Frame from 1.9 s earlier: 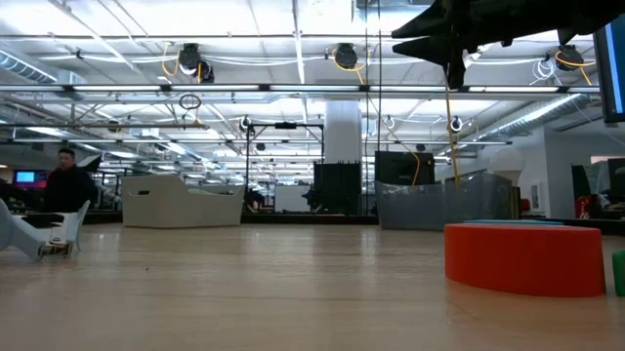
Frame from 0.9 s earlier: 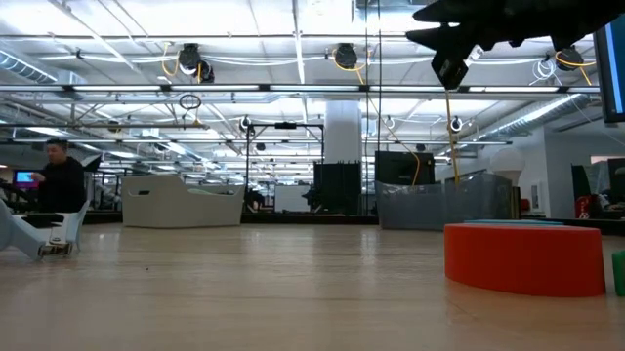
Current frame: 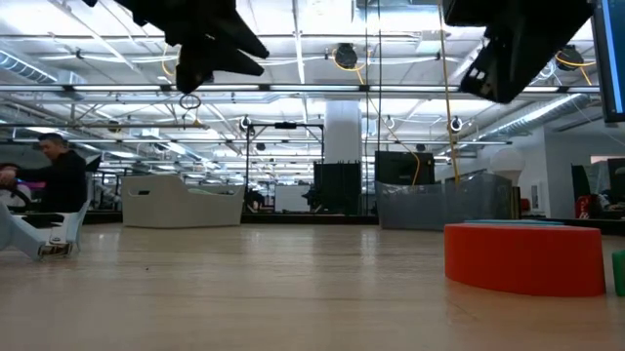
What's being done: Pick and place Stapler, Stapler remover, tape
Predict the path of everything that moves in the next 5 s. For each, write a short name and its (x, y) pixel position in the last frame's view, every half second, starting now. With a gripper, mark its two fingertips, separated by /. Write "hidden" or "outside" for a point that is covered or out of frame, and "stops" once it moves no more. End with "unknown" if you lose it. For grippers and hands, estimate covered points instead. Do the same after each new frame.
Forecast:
blue tape roll: (514, 240) (514, 240) (514, 240) (514, 240) (514, 240) (494, 208) (423, 108) (345, 3) (341, 1) (338, 1) (336, 0)
robot's left gripper: (264, 70)/(268, 54) (258, 67)/(261, 52) (247, 65)/(250, 50) (245, 64)/(248, 49) (245, 63)/(247, 48) (245, 63)/(247, 47) (260, 29)/(261, 9) outside outside outside outside
robot's right gripper: (516, 87)/(504, 102) (510, 148)/(492, 168) (500, 165)/(475, 191) (503, 199)/(482, 219) (511, 247)/(491, 258) (486, 238)/(482, 240) (393, 95)/(393, 100) (332, 2)/(332, 7) stops

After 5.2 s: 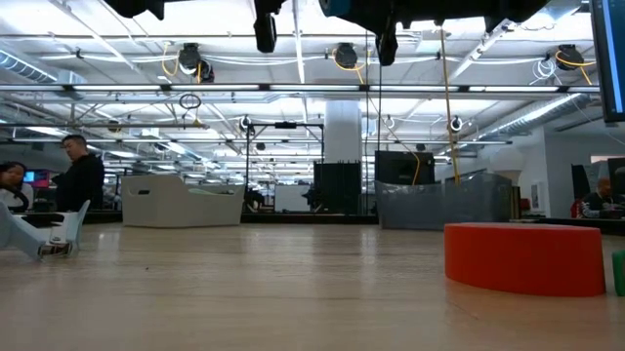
blue tape roll: (335, 0) (316, 11) (219, 52) (109, 34) hidden hidden hidden hidden hidden hidden hidden
robot's left gripper: outside outside (236, 34)/(238, 28) (94, 9)/outside outside outside outside outside outside outside outside
robot's right gripper: (327, 4)/(327, 8) (337, 2)/(335, 19) (389, 13)/(384, 31) (398, 14)/(393, 31) (409, 8)/(404, 24) outside outside outside outside outside outside

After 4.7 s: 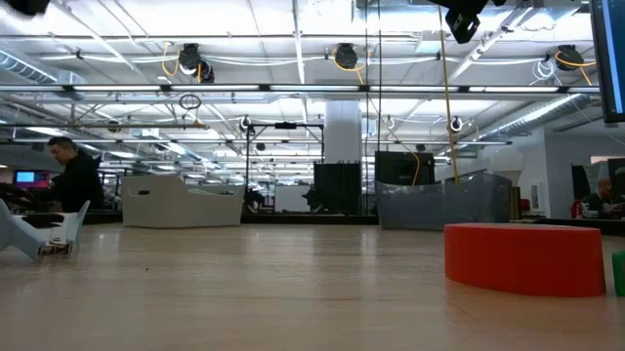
red tape roll: (524, 259) (524, 259) (524, 259) (524, 259) (524, 259) (524, 259) (524, 259) (522, 258) (452, 152) (365, 20) hidden
robot's right gripper: outside outside outside outside outside/(443, 21) (503, 68)/(458, 118) (506, 190)/(462, 215) (499, 249)/(462, 258) (476, 244)/(471, 246) (352, 44)/(351, 51) outside

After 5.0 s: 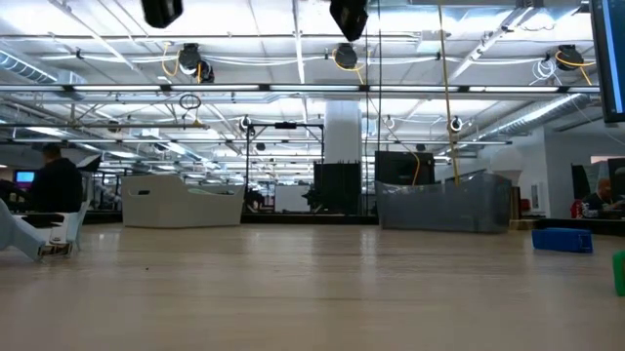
red tape roll: hidden (304, 1) (302, 0) (303, 0) (291, 10) (274, 21) (123, 4) hidden hidden hidden hidden
robot's right gripper: outside outside/(293, 1) outside outside outside (346, 3)/(337, 24) outside/(390, 12) outside/(390, 10) outside/(385, 5) stops

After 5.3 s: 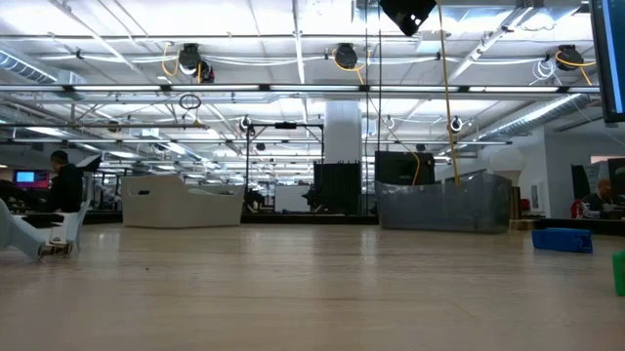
robot's left gripper: outside outside outside outside outside (177, 17)/outside (197, 11)/outside (192, 22)/outside (198, 35)/(204, 13) stops
robot's right gripper: outside/(385, 5) outside/(386, 5) outside/(385, 5) outside/(398, 14) outside/(532, 26) outside outside outside outside outside outside

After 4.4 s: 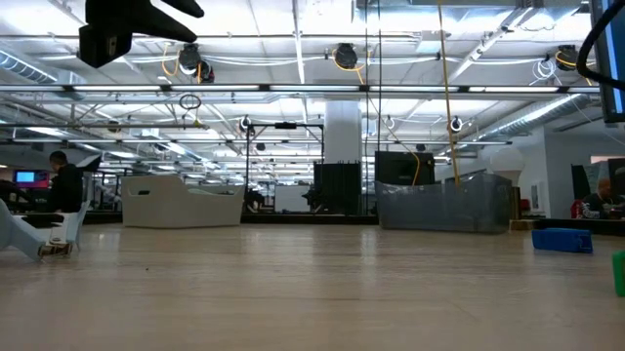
salmon pink tape roll: hidden hidden hidden (576, 29) (476, 14) (401, 4) (392, 6) (389, 8) (385, 9) (383, 12) (362, 25)
robot's left gripper: (199, 37)/(205, 16) (199, 37)/(205, 15) (199, 37)/(205, 14) (216, 17)/outside outside outside outside outside outside outside outside
robot's right gripper: outside outside outside outside (426, 9)/(426, 17) (385, 19)/(385, 27) (380, 21)/(379, 28) (375, 24)/(375, 31) (373, 27)/(372, 34) (370, 32)/(370, 39) (381, 15)/(379, 34)

